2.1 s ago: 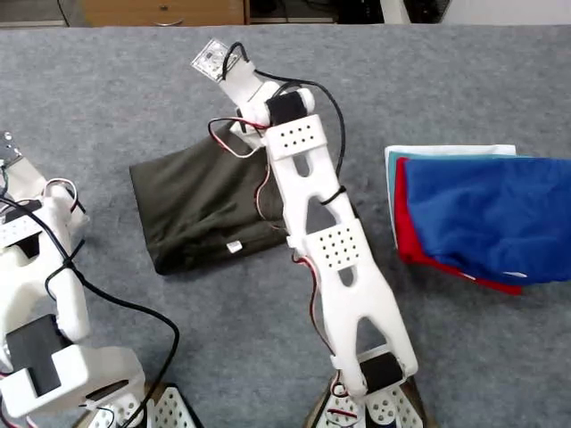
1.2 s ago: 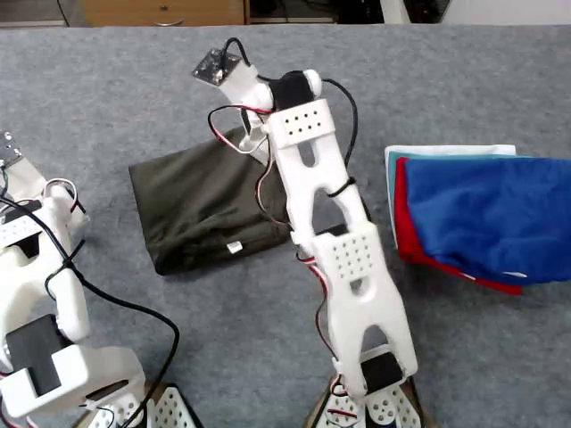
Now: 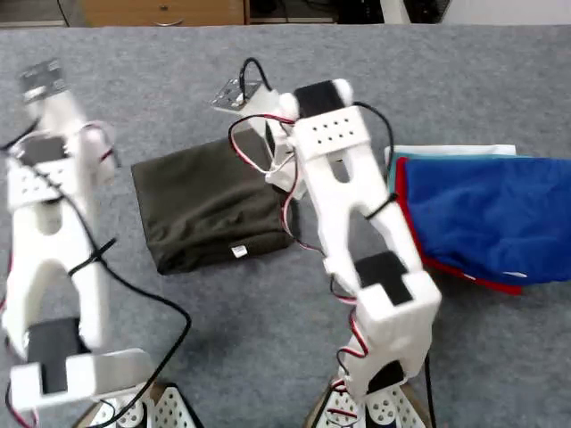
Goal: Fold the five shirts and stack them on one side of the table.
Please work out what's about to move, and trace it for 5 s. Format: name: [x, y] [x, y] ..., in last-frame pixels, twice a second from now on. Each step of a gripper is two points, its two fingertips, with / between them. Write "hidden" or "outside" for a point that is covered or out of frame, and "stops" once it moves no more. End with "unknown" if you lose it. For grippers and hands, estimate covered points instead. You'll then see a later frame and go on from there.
left gripper: [96, 178]/[103, 176] [137, 186]/[143, 184] [137, 178]/[143, 175] [133, 172]/[139, 170] [148, 237]/[156, 235] [149, 239]/[156, 236] [142, 214]/[150, 211] [138, 200]/[146, 197] [135, 192]/[142, 189] [113, 191]/[121, 188] [91, 190]/[99, 187]
right gripper: [291, 198]/[285, 202] [285, 226]/[279, 230] [291, 210]/[285, 214] [287, 170]/[280, 173] [272, 165]/[266, 169] [284, 148]/[278, 152] [294, 135]/[288, 139] [286, 193]/[280, 197] [297, 235]/[290, 239] [308, 238]/[300, 242] [319, 241]/[310, 245]

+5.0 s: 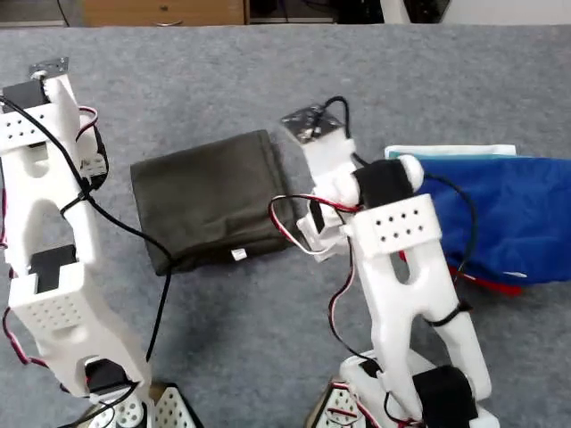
dark olive folded shirt: [213, 202] [213, 202] [213, 202] [214, 201] [212, 201] [211, 201] [209, 200] [208, 199] [214, 188] [272, 153] [385, 143]
left gripper: [91, 190]/[99, 187] [97, 187]/[129, 174] [108, 183]/[138, 169] [118, 176]/[148, 162] [120, 176]/[149, 163] [123, 178]/[151, 168] [131, 176]/[149, 169] [138, 171]/[145, 168] [140, 158]/[146, 154] [195, 122]/[202, 119] [300, 102]/[307, 101]
right gripper: [319, 241]/[310, 245] [296, 228]/[266, 226] [278, 230]/[247, 219] [275, 229]/[246, 218] [268, 222]/[251, 215] [261, 215]/[255, 212] [261, 215]/[255, 212] [261, 215]/[255, 212] [272, 193]/[266, 190] [344, 155]/[336, 153] [455, 160]/[448, 157]

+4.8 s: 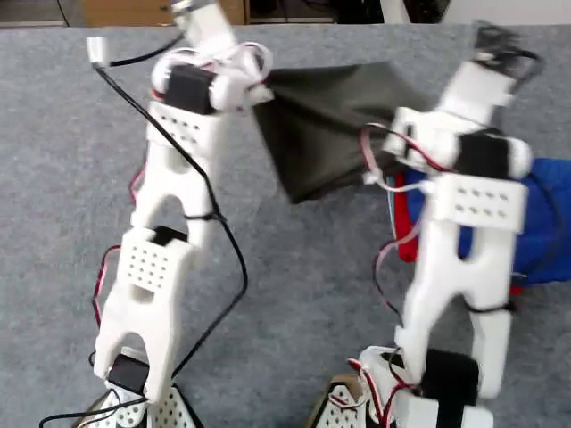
dark olive folded shirt: [339, 128] [455, 167] [492, 207] [513, 146] [464, 134] [425, 129] [392, 123] [278, 156] [221, 177] [233, 174] [237, 173]
left gripper: [256, 92]/[263, 90] [367, 118]/[373, 119] [397, 160]/[402, 160] [313, 101]/[320, 100] [209, 68]/[217, 65] [143, 69]/[151, 65] [87, 77]/[95, 73] outside [93, 159]/[115, 148] [107, 154]/[129, 141] [139, 160]/[160, 146]
right gripper: [414, 142]/[407, 139] [517, 187]/[510, 183] [558, 222]/[552, 218] [524, 130]/[517, 126] [496, 111]/[489, 109] [449, 107]/[441, 106] [396, 101]/[388, 101] [294, 135]/[287, 137] [272, 167]/[266, 169] [301, 174]/[294, 175] [305, 174]/[299, 176]

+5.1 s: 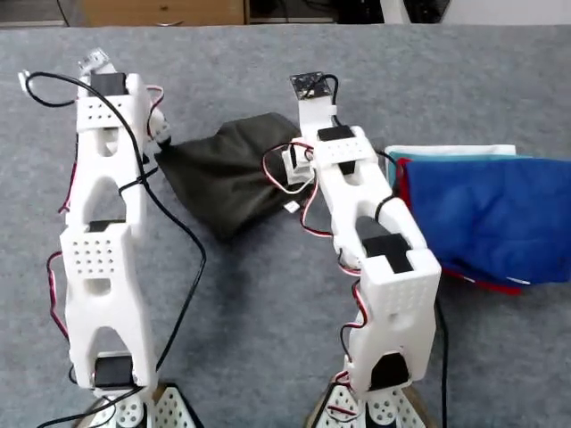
left gripper: [146, 163]/[167, 149] [157, 160]/[166, 154] [161, 145]/[170, 141] [157, 144]/[168, 140] [153, 144]/[166, 138] [164, 177]/[183, 164] [158, 177]/[181, 161] [145, 171]/[172, 156] [156, 165]/[180, 151] [168, 167]/[184, 157] [176, 162]/[182, 159]

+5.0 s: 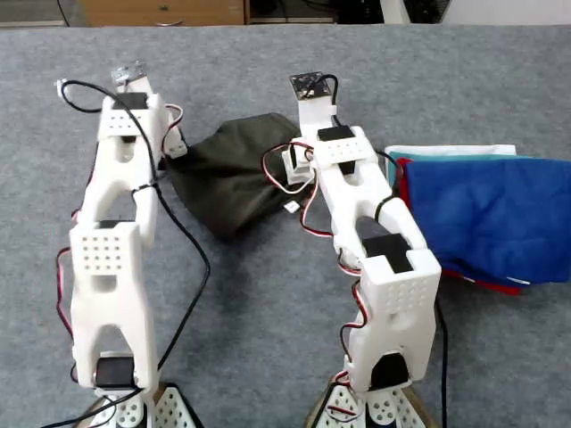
dark olive folded shirt: [240, 173] [240, 167] [288, 110] [393, 137] [479, 164] [486, 188] [488, 200] stops
left gripper: [176, 162]/[182, 159] [177, 138]/[183, 135] [211, 91]/[218, 86] [314, 110]/[320, 108] [398, 129]/[404, 130] [412, 151]/[418, 152] [354, 111]/[380, 107] [233, 121]/[255, 119] [138, 159]/[156, 158] [143, 281]/[156, 278] [134, 308]/[142, 305]
right gripper: [305, 174]/[299, 176] [305, 173]/[299, 175] [353, 106]/[346, 106] [460, 136]/[454, 135] [548, 165]/[542, 162] [555, 185]/[550, 182] [562, 196]/[548, 185] [489, 159]/[500, 140] [420, 153]/[444, 133] [377, 256]/[368, 259] [367, 287]/[359, 291]

